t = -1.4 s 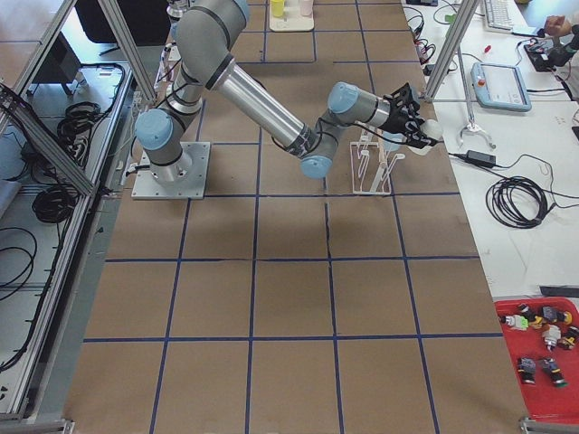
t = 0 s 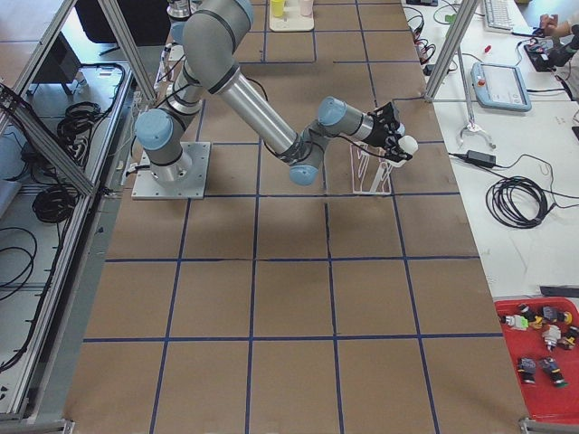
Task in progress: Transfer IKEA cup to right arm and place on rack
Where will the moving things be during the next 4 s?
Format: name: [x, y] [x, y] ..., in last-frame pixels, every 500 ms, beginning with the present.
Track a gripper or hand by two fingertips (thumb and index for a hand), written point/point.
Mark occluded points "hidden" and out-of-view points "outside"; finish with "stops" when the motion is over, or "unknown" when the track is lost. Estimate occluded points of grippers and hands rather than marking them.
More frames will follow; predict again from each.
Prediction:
white IKEA cup: [402, 150] [399, 155] [397, 159] stops
human hand: [546, 28]/[543, 20] [541, 26]/[537, 19] [536, 24]/[532, 18] [531, 23]/[526, 17] [527, 22]/[520, 18] [523, 22]/[515, 18] [525, 21]/[518, 17] [528, 21]/[522, 16] [532, 21]/[527, 15]
robot's right gripper: [408, 142]/[412, 157] [409, 134]/[413, 155] [407, 115]/[413, 137] [385, 86]/[390, 107] [344, 65]/[346, 84] [314, 55]/[316, 72] [306, 56]/[307, 74] [301, 54]/[303, 72] [300, 54]/[304, 71]

